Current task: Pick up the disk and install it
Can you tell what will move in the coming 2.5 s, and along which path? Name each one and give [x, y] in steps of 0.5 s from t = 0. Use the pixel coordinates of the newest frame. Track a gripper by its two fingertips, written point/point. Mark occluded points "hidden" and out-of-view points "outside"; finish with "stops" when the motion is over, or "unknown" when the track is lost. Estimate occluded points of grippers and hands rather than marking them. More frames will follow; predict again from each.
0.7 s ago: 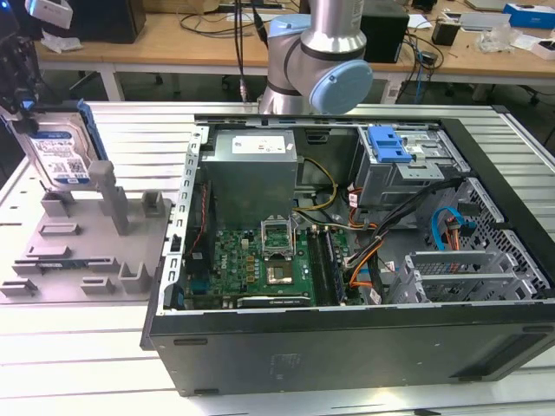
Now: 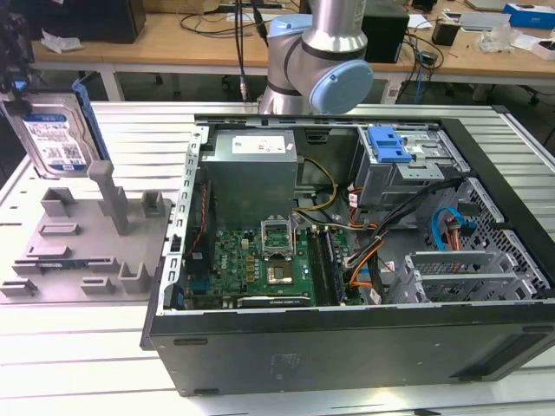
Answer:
hard disk in blue caddy: [53, 133] [49, 119] [45, 105] [40, 90] [36, 76] [33, 67]
gripper: [33, 111]/[25, 122] [24, 94]/[16, 105] [15, 77]/[6, 87] [4, 54]/outside outside outside

